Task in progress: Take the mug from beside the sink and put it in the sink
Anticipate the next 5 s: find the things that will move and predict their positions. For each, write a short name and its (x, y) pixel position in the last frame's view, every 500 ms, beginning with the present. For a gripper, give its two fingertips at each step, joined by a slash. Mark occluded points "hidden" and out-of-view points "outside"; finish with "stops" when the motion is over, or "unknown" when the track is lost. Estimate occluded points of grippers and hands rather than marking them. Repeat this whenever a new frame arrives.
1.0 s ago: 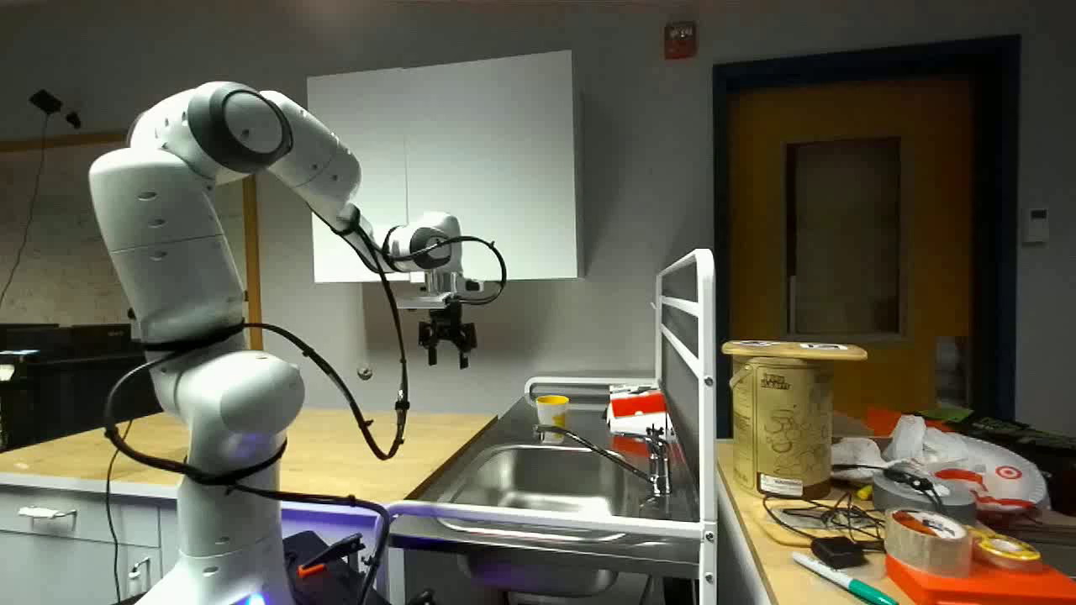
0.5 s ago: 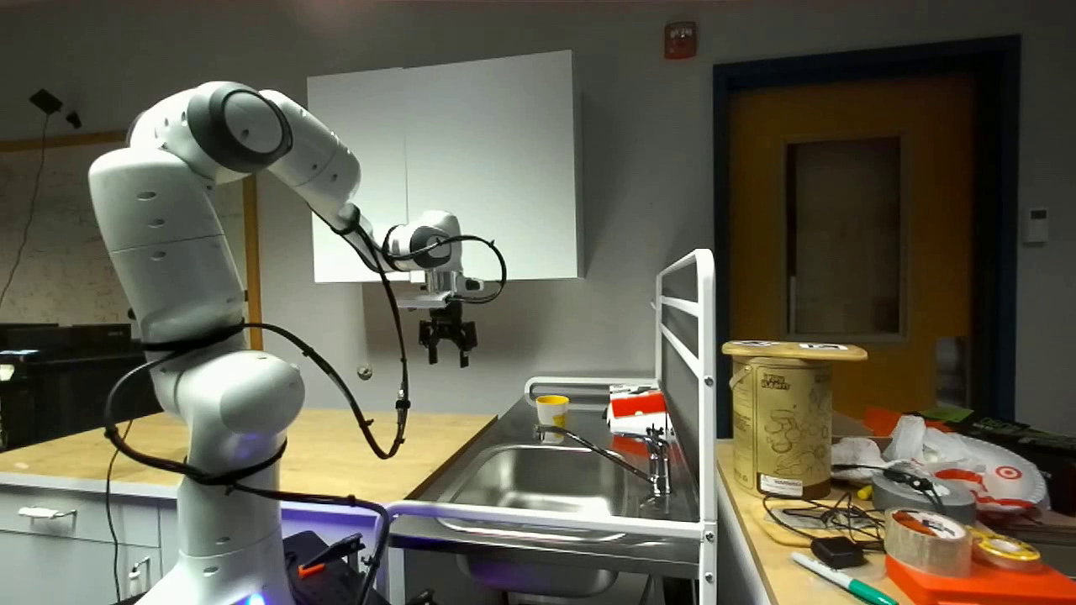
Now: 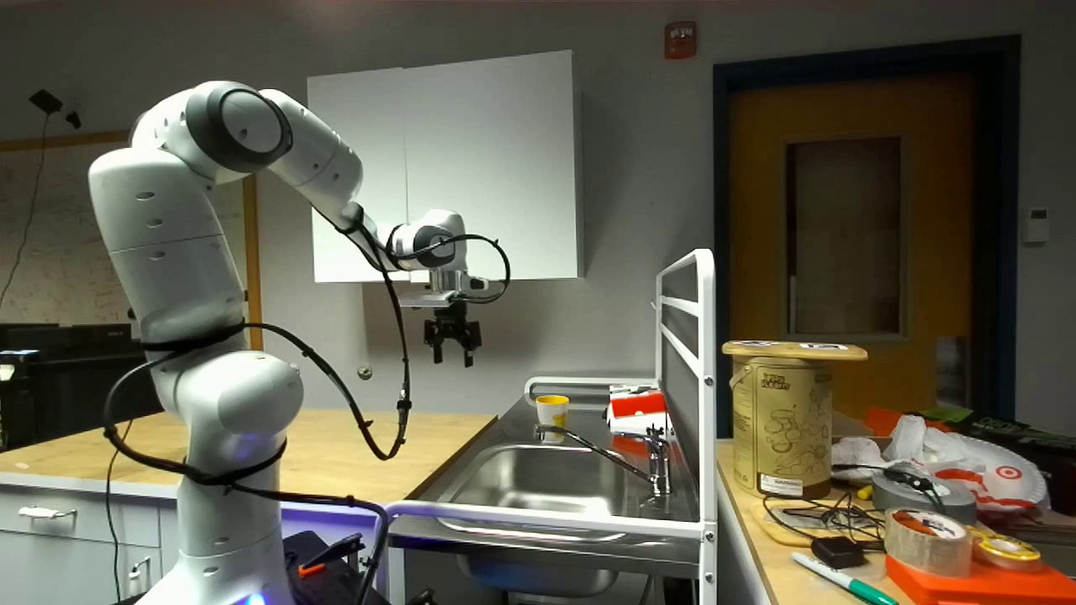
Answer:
gripper: (469, 365)/(440, 363) (504, 345)/(477, 343) (524, 350)/(500, 347) (525, 355)/(502, 352) (527, 363)/(505, 358) (551, 378)/(531, 371) (558, 389)/(540, 380) (558, 386)/(544, 378) (568, 399)/(556, 392) (569, 411)/(557, 403) (565, 415)/(553, 408)

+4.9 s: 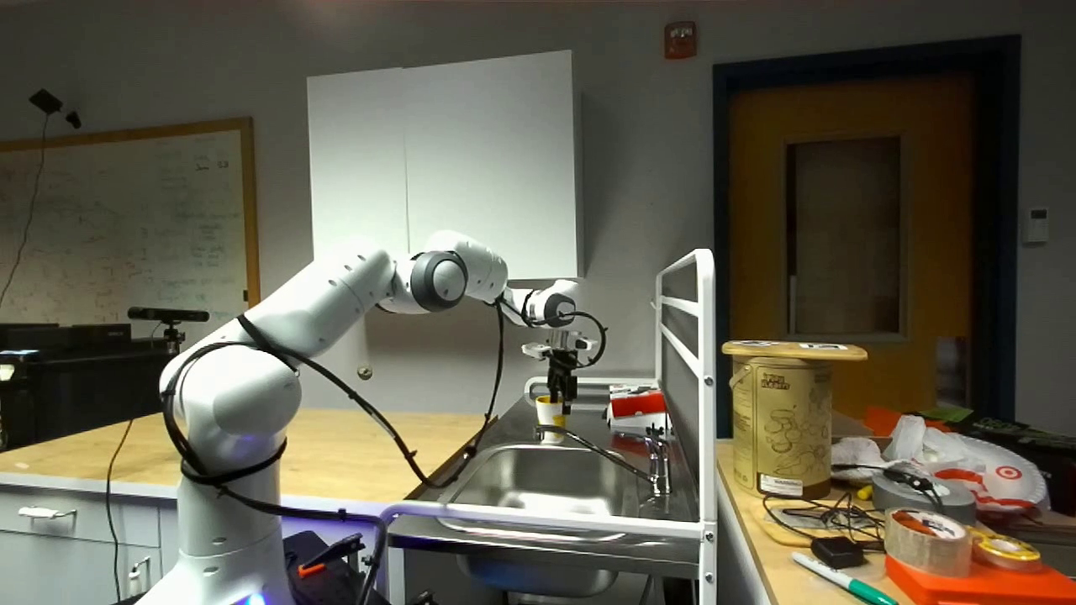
white and yellow mug: (551, 418) (551, 418) (550, 416) (541, 402) (535, 389) (530, 410) (524, 430) (518, 445) (521, 462) (519, 472) (518, 488)
gripper: (566, 413)/(554, 406) (561, 422)/(554, 417) (558, 417)/(557, 417) (549, 400)/(548, 399) (542, 375)/(541, 374) (541, 403)/(540, 402) (523, 425)/(522, 424) (523, 436)/(523, 435) (522, 451)/(522, 450) (521, 460)/(521, 459) (521, 484)/(521, 483)

